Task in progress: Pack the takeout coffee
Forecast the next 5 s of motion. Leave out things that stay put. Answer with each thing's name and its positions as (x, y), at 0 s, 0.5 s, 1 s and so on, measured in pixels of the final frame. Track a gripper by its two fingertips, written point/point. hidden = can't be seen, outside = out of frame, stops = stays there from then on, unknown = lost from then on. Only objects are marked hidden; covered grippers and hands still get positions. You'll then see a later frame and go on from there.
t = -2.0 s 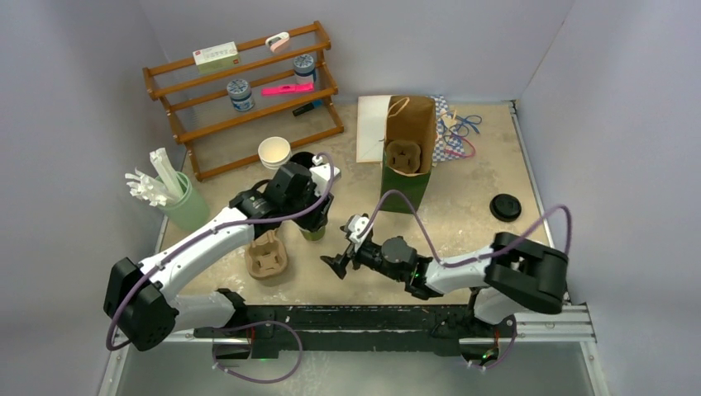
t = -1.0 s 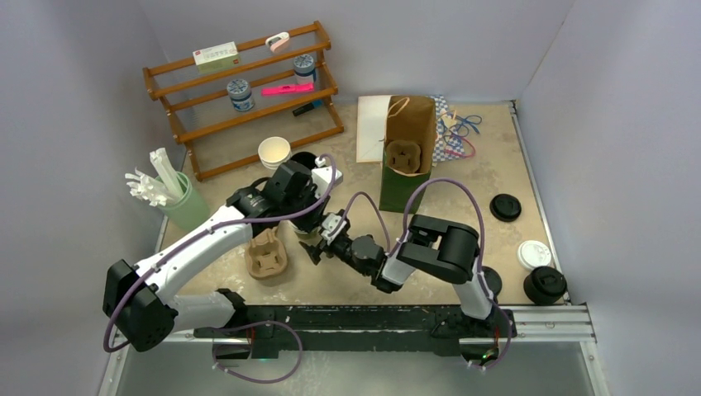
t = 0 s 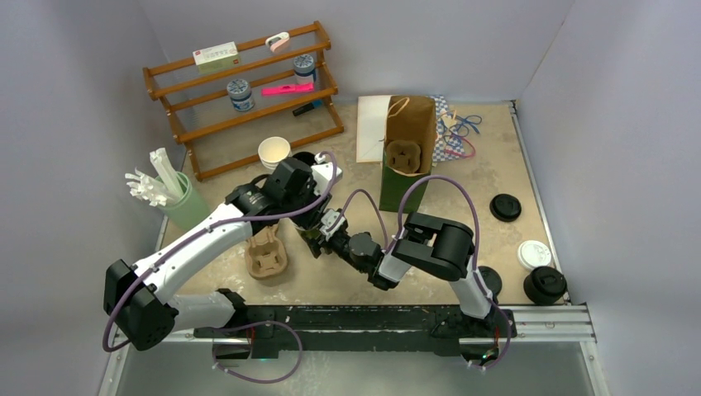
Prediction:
green paper cup (inner of nested pair): (307, 218) (306, 216) (303, 211) (280, 175) (282, 178) (324, 213) (353, 244) hidden (363, 244) stops
green paper cup (outer of nested pair): (307, 222) (306, 222) (306, 222) (294, 212) stops
robot's left gripper: (314, 213)/(320, 219) (315, 219)/(316, 220) (313, 209)/(314, 210) (284, 173)/(285, 174) (286, 179)/(288, 180) (327, 213)/(328, 214) (362, 247)/(363, 248) (369, 246)/(375, 252) (366, 229)/(384, 251) (351, 219)/(372, 243) (346, 218)/(368, 240)
robot's right gripper: (301, 233)/(318, 214) (300, 232)/(316, 214) (300, 232)/(315, 215) (289, 227)/(305, 210) (301, 225)/(324, 204) (340, 232)/(366, 216) (401, 226)/(429, 230) (448, 206)/(473, 224) (494, 191)/(513, 214) (502, 186)/(519, 209) (505, 192)/(520, 217)

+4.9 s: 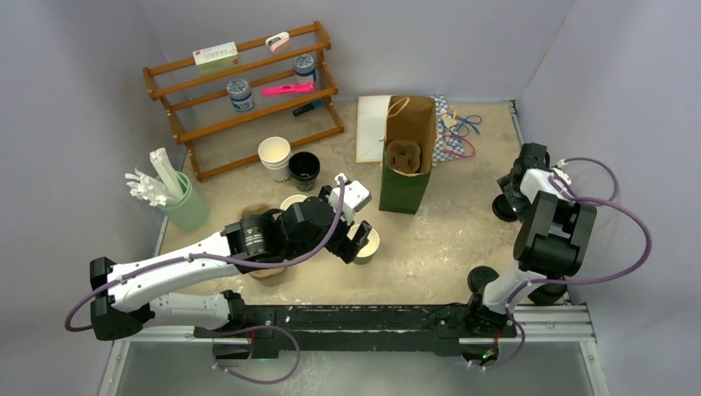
black cup lid: (505, 207) (505, 207) (505, 207) (505, 207) (505, 207) (505, 205) (512, 193) (493, 194) (470, 210) (454, 225) (448, 231)
black cup lid: (505, 209) (505, 209) (505, 209) (505, 209) (505, 209) (505, 206) (511, 194) (492, 195) (469, 211) (453, 226) (447, 232)
robot's left gripper: (345, 217)/(367, 240) (343, 219)/(365, 240) (341, 219)/(364, 239) (339, 223)/(361, 244) (343, 225)/(365, 245) (343, 225)/(365, 245) (345, 224)/(366, 244) (359, 237)/(376, 254) (428, 261)/(433, 270) (437, 245)/(440, 249) (438, 245)/(439, 247)
robot's right gripper: (506, 193)/(521, 218) (504, 193)/(517, 216) (508, 191)/(520, 212) (504, 191)/(518, 215) (506, 189)/(518, 211) (505, 193)/(516, 212) (512, 183)/(523, 203) (501, 173)/(515, 194) (475, 195)/(489, 215) (450, 217)/(463, 236) (445, 221)/(459, 240)

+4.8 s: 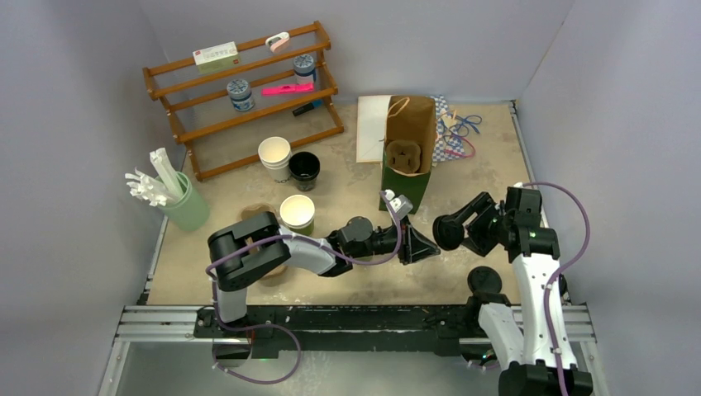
black cup lid: (448, 232) (449, 229) (452, 221) (439, 223) (392, 243) (362, 254) (360, 242) stops
black cup lid: (447, 233) (448, 230) (437, 238) (430, 243) hidden hidden (430, 243) stops
robot's left gripper: (438, 247)/(440, 250) (436, 237)/(438, 239) (422, 238)/(425, 240) (401, 217)/(406, 221) (337, 220)/(344, 223) (317, 229)/(323, 231) (316, 233)/(322, 234) (319, 234)/(325, 235) (331, 236)/(335, 238) (338, 239)/(341, 240) (342, 240)/(345, 241)
robot's right gripper: (445, 220)/(459, 239) (446, 218)/(461, 236) (457, 204)/(473, 223) (433, 215)/(450, 226) (385, 242)/(407, 237) (355, 254)/(377, 241) (349, 240)/(371, 225) stops

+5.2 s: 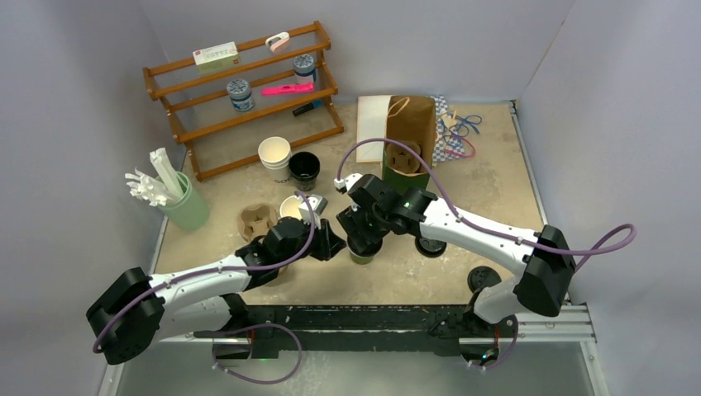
robot's left gripper: (343, 241)/(346, 242) (340, 242)/(343, 243) (342, 243)/(345, 244) (344, 244)/(346, 245) (344, 245)/(346, 246) (345, 245)/(347, 246) (346, 248)/(348, 249) (343, 253)/(347, 255) (355, 272)/(360, 274) (358, 262)/(364, 263) (356, 260)/(362, 260)

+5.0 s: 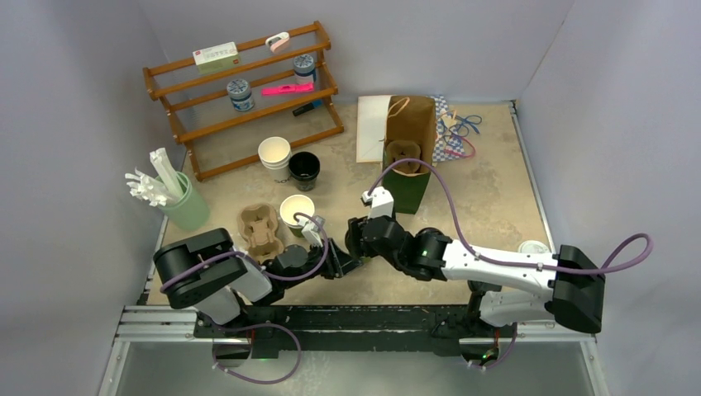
robot's left gripper: (356, 260)/(362, 260) (355, 260)/(361, 260) (354, 261)/(360, 261) (352, 262)/(359, 263) (351, 260)/(359, 261) (353, 261)/(360, 260) (351, 254)/(358, 252) (345, 246)/(350, 244) stops

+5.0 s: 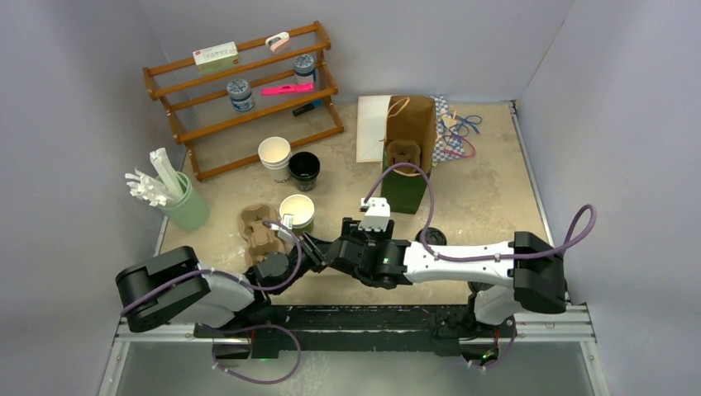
robot's left gripper: (346, 245)/(348, 243) (344, 248)/(349, 246) (347, 250)/(353, 248) (351, 259)/(357, 256) (358, 260)/(364, 257) (355, 259)/(363, 255) (347, 253)/(354, 248) (350, 247)/(355, 244) (346, 242)/(351, 240) stops
robot's right gripper: (348, 240)/(373, 240) (348, 240)/(373, 240) (349, 240)/(373, 240) (348, 238)/(373, 237) (347, 238)/(371, 237) (346, 236)/(371, 236) (341, 227)/(366, 228) stops

